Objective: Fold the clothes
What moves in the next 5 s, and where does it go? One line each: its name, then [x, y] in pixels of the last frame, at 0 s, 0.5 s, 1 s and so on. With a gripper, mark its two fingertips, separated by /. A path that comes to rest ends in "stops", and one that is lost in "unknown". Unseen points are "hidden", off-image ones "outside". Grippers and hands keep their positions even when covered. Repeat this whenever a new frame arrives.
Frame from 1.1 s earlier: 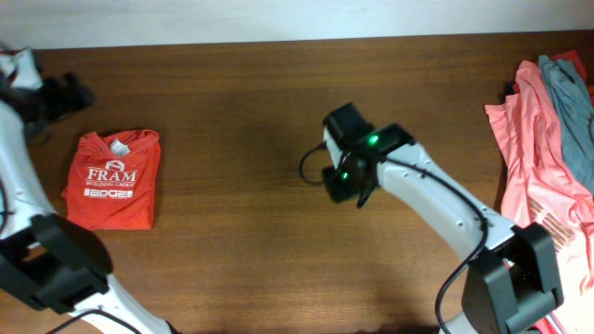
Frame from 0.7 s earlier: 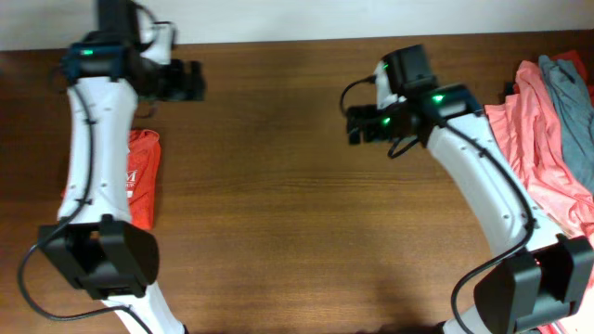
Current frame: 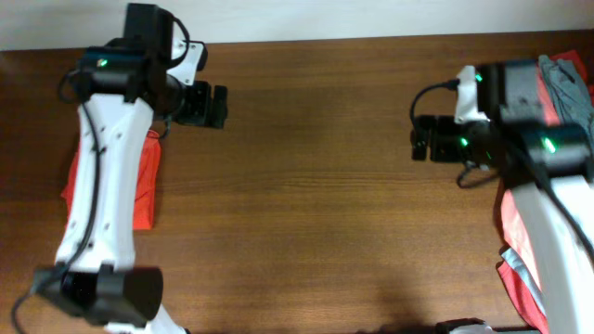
robot's left gripper: [177, 110]/[226, 115] [143, 148]/[204, 155] [143, 218]/[202, 226] [145, 253]/[202, 261] [145, 254]/[202, 261] [145, 254]/[202, 261] [145, 254]/[202, 261] [145, 254]/[202, 261] [145, 254]/[202, 261] [141, 255]/[200, 263] [148, 250]/[202, 255]
robot's right gripper: [412, 137]/[465, 139] [419, 198]/[475, 196] [421, 237]/[475, 235] [421, 237]/[475, 235] [438, 239]/[492, 243] [424, 225]/[475, 223] [416, 203]/[465, 199] stops

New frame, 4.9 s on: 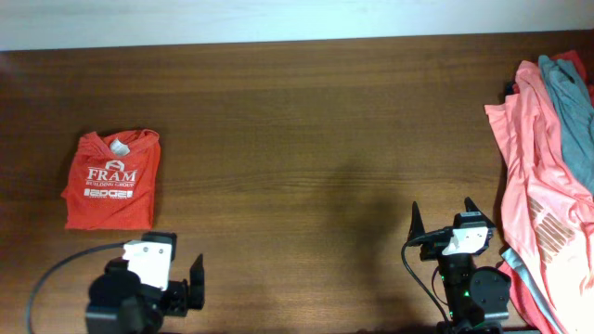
robot's left gripper: [142, 249]/[199, 255] [156, 243]/[207, 247] [147, 213]/[199, 212] stops

